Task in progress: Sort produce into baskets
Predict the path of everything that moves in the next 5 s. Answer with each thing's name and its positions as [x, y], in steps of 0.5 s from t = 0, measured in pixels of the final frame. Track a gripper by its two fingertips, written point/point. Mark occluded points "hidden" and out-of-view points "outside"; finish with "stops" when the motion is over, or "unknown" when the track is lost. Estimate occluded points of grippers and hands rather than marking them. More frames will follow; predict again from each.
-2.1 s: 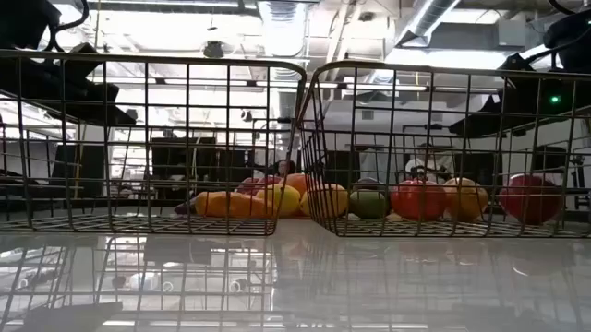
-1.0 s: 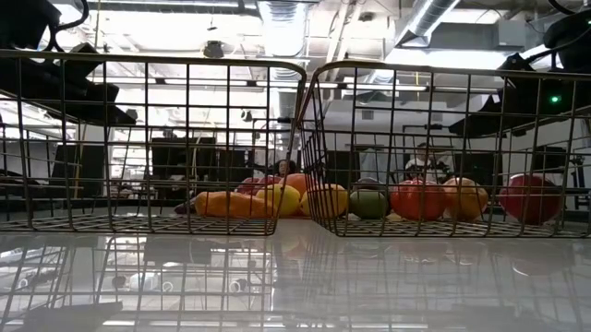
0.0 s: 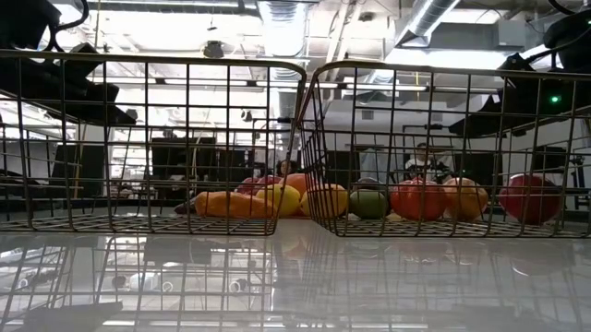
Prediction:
robot's left gripper: [135, 125]/[135, 125] [135, 125]/[135, 125] [135, 125]/[135, 125] [135, 125]/[135, 125] [140, 113]/[140, 113] [138, 55]/[138, 55] [136, 57]/[136, 57] [134, 59]/[134, 59] [166, 57]/[166, 57] [204, 73]/[204, 73] [202, 60]/[211, 51]
robot's right gripper: [448, 134]/[457, 136] [448, 134]/[457, 136] [448, 134]/[457, 136] [448, 133]/[456, 134] [443, 86]/[452, 108] [448, 62]/[450, 99] [449, 59]/[448, 98] [445, 57]/[446, 94] [416, 73]/[433, 97] [401, 110]/[421, 123] [379, 145]/[392, 155]

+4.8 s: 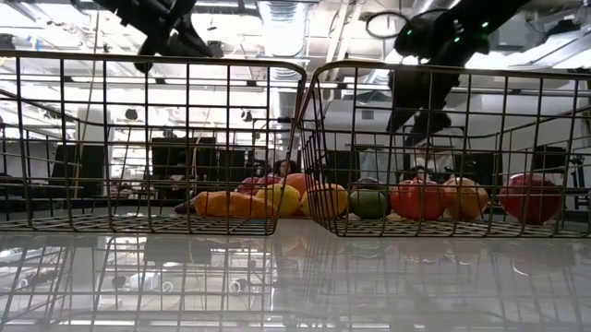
dark avocado: [368, 193] [368, 193] [368, 193] [369, 192] [373, 137] [431, 79] [395, 189] [387, 193] stops
robot's left gripper: [208, 61]/[212, 57] [199, 55]/[214, 38] [196, 53]/[211, 36] [190, 47]/[205, 30] stops
robot's right gripper: [385, 137]/[403, 151] [363, 157]/[369, 166] [363, 189]/[366, 194] [364, 196]/[366, 199] [363, 123]/[367, 136] [420, 60]/[417, 96] [368, 81]/[379, 109] [337, 153]/[353, 170] [317, 172]/[334, 187] [331, 198]/[344, 204] [348, 202]/[355, 206]

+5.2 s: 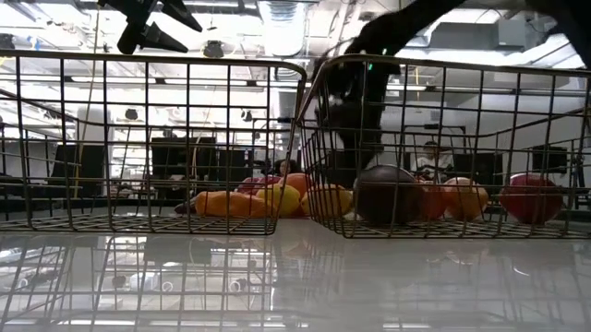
robot's right gripper: [350, 176]/[354, 179] [399, 107]/[401, 111] [424, 32]/[428, 46] [402, 39]/[404, 59] [440, 13]/[438, 35] outside outside [574, 22]/[567, 52] [443, 96]/[459, 111] [396, 147]/[416, 155] [379, 176]/[402, 181]

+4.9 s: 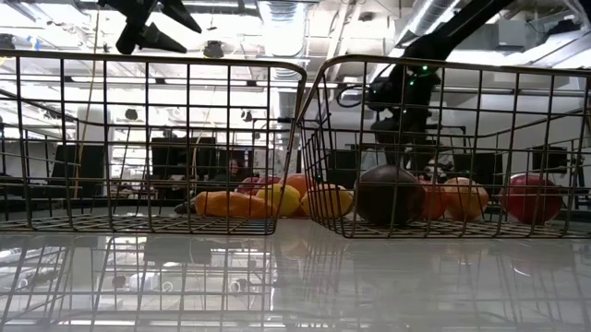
yellow lemon: hidden hidden hidden hidden hidden hidden hidden hidden hidden [395, 61] [447, 109]
robot's right gripper: [388, 176]/[410, 181] [375, 190]/[403, 193] [380, 204]/[406, 204] [396, 206]/[419, 205] [393, 205]/[410, 206] [391, 198]/[401, 200] [391, 182]/[412, 186] [415, 207]/[432, 209] [408, 198]/[416, 200] [382, 78]/[383, 101] [437, 49]/[421, 88]

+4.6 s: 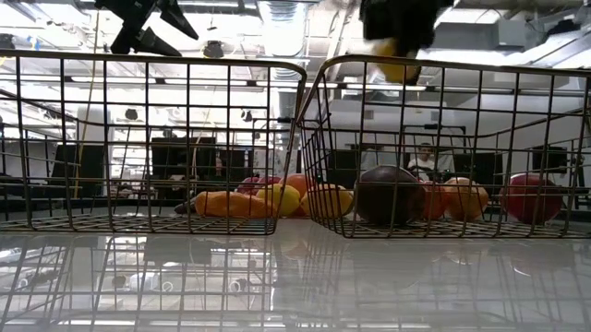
yellow lemon: [395, 61] [459, 121] [524, 181] [547, 205] stops
green lime: hidden hidden hidden hidden hidden hidden hidden [356, 158] [364, 100] [339, 179] [332, 202]
robot's right gripper: [399, 55]/[395, 83] [440, 51]/[422, 94] [353, 104]/[356, 126] [340, 175]/[344, 186] [332, 189]/[326, 191] [343, 202]/[332, 205] [345, 210]/[337, 209] [339, 127]/[343, 142] [378, 86]/[375, 115] [360, 93]/[363, 127] [280, 136]/[292, 148]

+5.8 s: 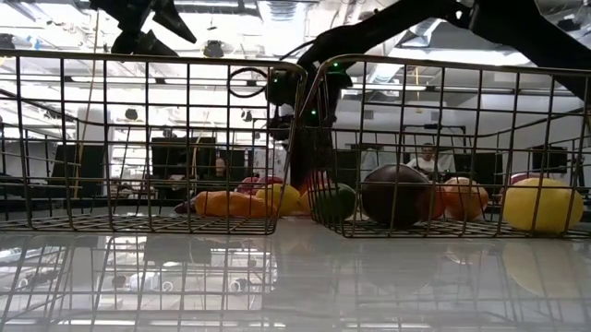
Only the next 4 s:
dark avocado: [396, 196] [396, 196] [396, 196] [444, 194] [458, 193] stops
large orange: [313, 190] [316, 67] [359, 85] [379, 158] [387, 189] stops
small red apple: [271, 191] [271, 191] [271, 191] [271, 191] [271, 191] [271, 191] [279, 192] [276, 120] [300, 46]
robot's right gripper: [295, 186]/[307, 189] [302, 49]/[303, 83] outside/[333, 49] [331, 89]/[330, 114] [277, 150]/[295, 161] [259, 175]/[281, 182] [269, 187]/[288, 191] [271, 120]/[278, 130] [309, 31]/[298, 56]

